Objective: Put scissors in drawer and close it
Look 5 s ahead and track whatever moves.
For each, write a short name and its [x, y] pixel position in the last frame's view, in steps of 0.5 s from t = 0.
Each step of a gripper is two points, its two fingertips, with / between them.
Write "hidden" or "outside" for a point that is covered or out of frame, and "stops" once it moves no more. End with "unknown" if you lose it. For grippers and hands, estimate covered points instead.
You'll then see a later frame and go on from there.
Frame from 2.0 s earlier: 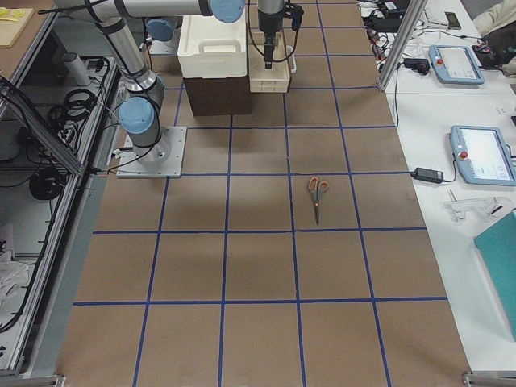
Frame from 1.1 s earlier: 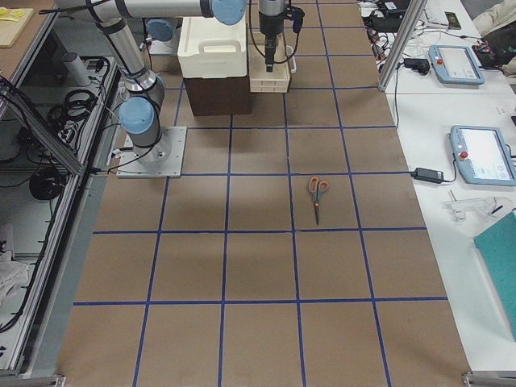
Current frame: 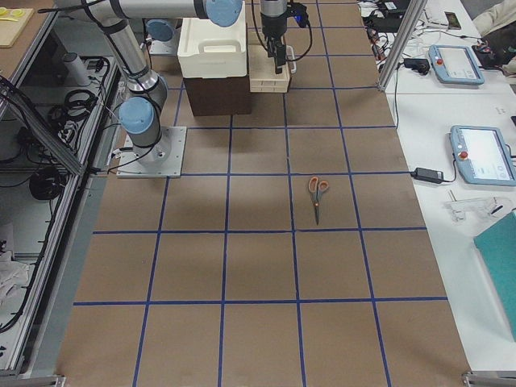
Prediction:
robot's right gripper: [272, 58]/[279, 73] [280, 82]/[296, 96] [291, 131]/[314, 141] [300, 165]/[325, 171] [302, 183]/[326, 186] [305, 196]/[329, 199] [309, 202]/[332, 204] [306, 199]/[329, 200] [303, 197]/[324, 199] [304, 198]/[322, 199] [308, 199]/[316, 199]

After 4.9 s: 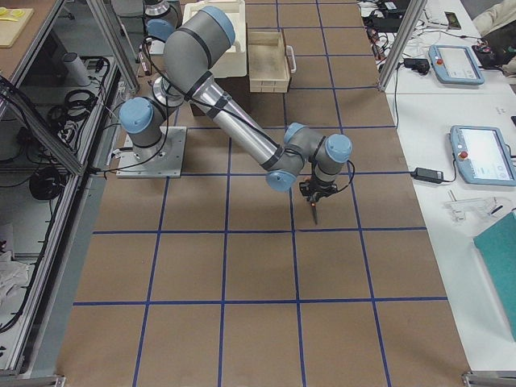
orange-handled scissors: [314, 197] [316, 173] [318, 149] [316, 121] [303, 84] [291, 58] [280, 51] [276, 53] [271, 55] [269, 57] [269, 58]
robot's right gripper: [308, 199]/[316, 200] [311, 194]/[319, 194] [318, 164]/[327, 163] [313, 116]/[322, 115] [302, 78]/[310, 76] [287, 58]/[294, 57] [275, 52]/[282, 51] [269, 52]/[275, 52] [265, 54]/[272, 53] stops

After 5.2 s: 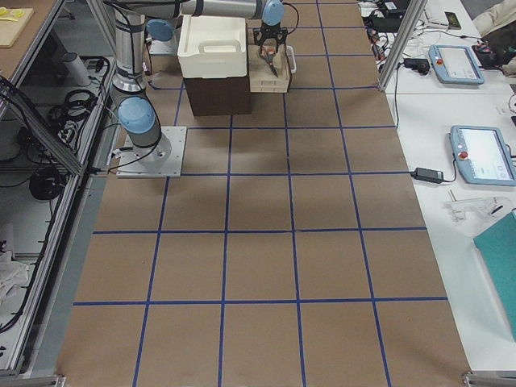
orange-handled scissors: [268, 59] [268, 59] [268, 59] [268, 59] [268, 59] [268, 59] [266, 59] [259, 59] [251, 59] [246, 59] hidden
wooden drawer with white handle: [268, 62] [268, 62] [268, 62] [268, 62] [268, 62] [268, 62] [266, 62] [259, 62] [251, 61] [244, 61] [237, 61]
robot's left gripper: outside outside outside [297, 11]/[298, 22] [307, 35]/[307, 47] [305, 54]/[305, 66] [302, 60]/[301, 72] [293, 56]/[292, 69] [285, 52]/[285, 64] [272, 49]/[271, 61] [262, 45]/[260, 58]
robot's right gripper: [262, 53]/[276, 53] [268, 47]/[288, 48] [284, 48]/[299, 58] [293, 48]/[300, 62] [291, 52]/[296, 68] [291, 53]/[296, 68] [291, 53]/[296, 68] [291, 51]/[294, 66] [291, 51]/[293, 67] stops

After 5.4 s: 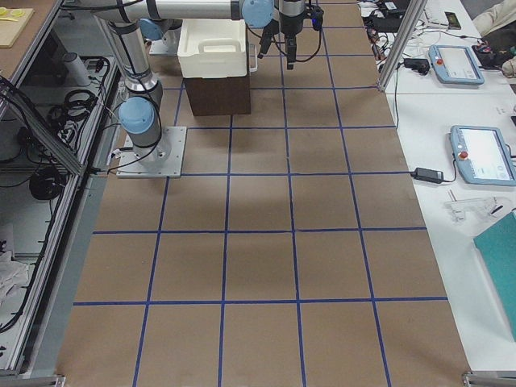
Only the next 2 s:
robot's left gripper: [261, 45]/[259, 57] [275, 33]/[274, 46] outside/[273, 10] outside outside

